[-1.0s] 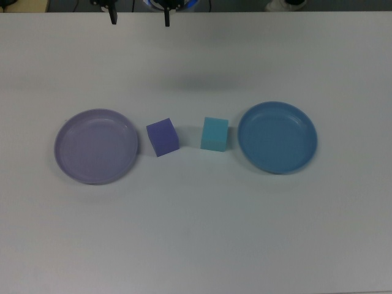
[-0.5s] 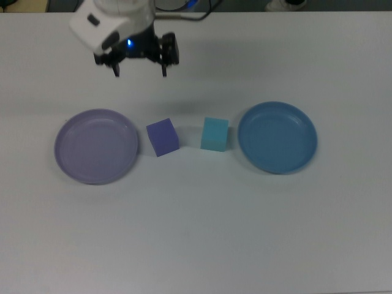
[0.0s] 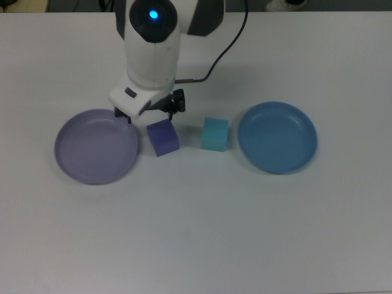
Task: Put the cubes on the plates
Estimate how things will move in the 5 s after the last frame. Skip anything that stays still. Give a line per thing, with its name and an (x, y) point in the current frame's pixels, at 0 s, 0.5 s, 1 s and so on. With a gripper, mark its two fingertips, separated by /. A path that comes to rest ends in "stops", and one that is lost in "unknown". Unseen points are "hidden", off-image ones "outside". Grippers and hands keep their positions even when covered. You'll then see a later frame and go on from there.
purple cube: (163, 137) (163, 137) (162, 141) (122, 133) (102, 138) (95, 146) stops
gripper: (132, 120)/(169, 118) (147, 136)/(181, 132) (151, 145)/(176, 143) (112, 134)/(138, 136) (88, 134)/(117, 139) (105, 120)/(145, 124) (185, 119)/(222, 121) (186, 126)/(221, 129) (194, 124)/(230, 125) (200, 133)/(229, 135) (198, 131)/(220, 133)

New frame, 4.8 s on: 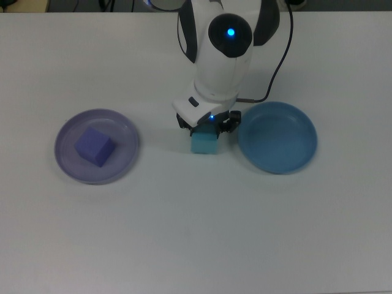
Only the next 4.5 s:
light blue cube: (205, 137) (247, 124) (266, 124) stops
gripper: (195, 135)/(217, 137) (233, 122)/(255, 123) (254, 118)/(280, 119) (228, 96)/(265, 102) (158, 32)/(200, 40) (128, 25)/(172, 30) (107, 21)/(153, 25) (103, 22)/(150, 26) (104, 28)/(151, 34) (105, 28)/(151, 36)

